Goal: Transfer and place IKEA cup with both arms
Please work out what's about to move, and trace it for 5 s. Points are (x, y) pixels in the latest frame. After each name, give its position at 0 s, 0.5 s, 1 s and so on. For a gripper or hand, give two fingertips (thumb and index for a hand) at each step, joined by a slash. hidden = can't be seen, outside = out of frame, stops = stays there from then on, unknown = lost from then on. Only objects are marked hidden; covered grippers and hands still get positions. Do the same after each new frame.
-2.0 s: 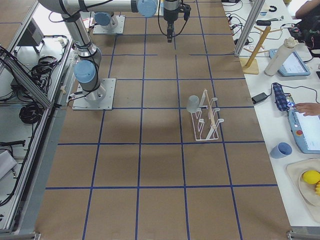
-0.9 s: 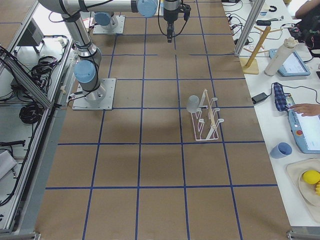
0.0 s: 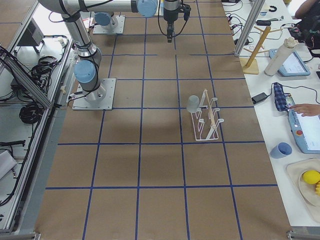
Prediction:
human hand: (302, 116)/(289, 108) (301, 110)/(291, 103) (300, 107)/(293, 100) (302, 110)/(294, 104) (304, 114)/(295, 108) (304, 114)/(295, 108) (304, 113)/(295, 107) (301, 108)/(292, 100) (298, 104)/(288, 94) stops

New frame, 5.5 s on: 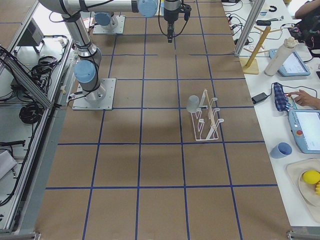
robot's right gripper: (171, 32)/(170, 42) (171, 32)/(170, 42) (171, 32)/(170, 42) (171, 32)/(170, 42) (171, 32)/(170, 42) (171, 35)/(171, 45) (182, 58)/(182, 69) (191, 78)/(193, 90) (191, 89)/(193, 101) (193, 95)/(195, 106) (193, 96)/(195, 106)

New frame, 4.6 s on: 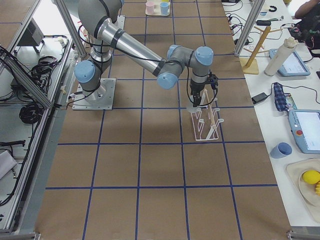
white IKEA cup: (193, 104) (193, 102) (191, 90) (189, 78) (182, 48) hidden hidden hidden hidden hidden hidden
robot's left gripper: outside outside outside outside outside outside (166, 2)/outside (169, 8)/outside (171, 9)/outside (171, 7)/outside (169, 6)/outside
robot's right gripper: (193, 95)/(195, 107) (193, 96)/(195, 106) (194, 93)/(196, 101) (190, 73)/(192, 82) (182, 42)/(183, 53) (185, 10)/(183, 22) outside/(179, 4) outside/(173, 3) outside/(170, 2) stops

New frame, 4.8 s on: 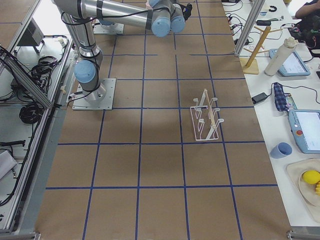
robot's left gripper: (169, 6)/outside (170, 5)/outside (171, 1)/outside outside outside (165, 6)/(165, 6) (162, 1)/(162, 1) outside outside outside outside
robot's right gripper: outside/(170, 2) outside/(169, 1) outside/(169, 2) outside/(169, 3) outside/(170, 4) outside/(173, 14) (174, 23)/(171, 39) (173, 42)/(172, 53) (175, 43)/(175, 53) stops

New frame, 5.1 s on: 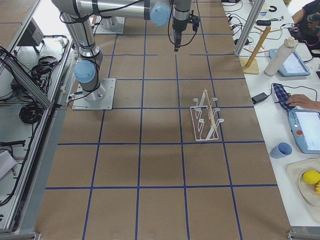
folded blue plaid umbrella: (283, 97) (285, 97) (285, 97) (279, 97) (275, 97) stops
human hand: (290, 106)/(286, 103) (292, 107)/(288, 103) (293, 108)/(289, 104) (289, 109)/(285, 105) (287, 110)/(283, 105) (287, 110)/(283, 106) (287, 110)/(283, 106) (287, 110)/(283, 106) (288, 109)/(283, 105) (288, 107)/(282, 103) (290, 103)/(279, 98)

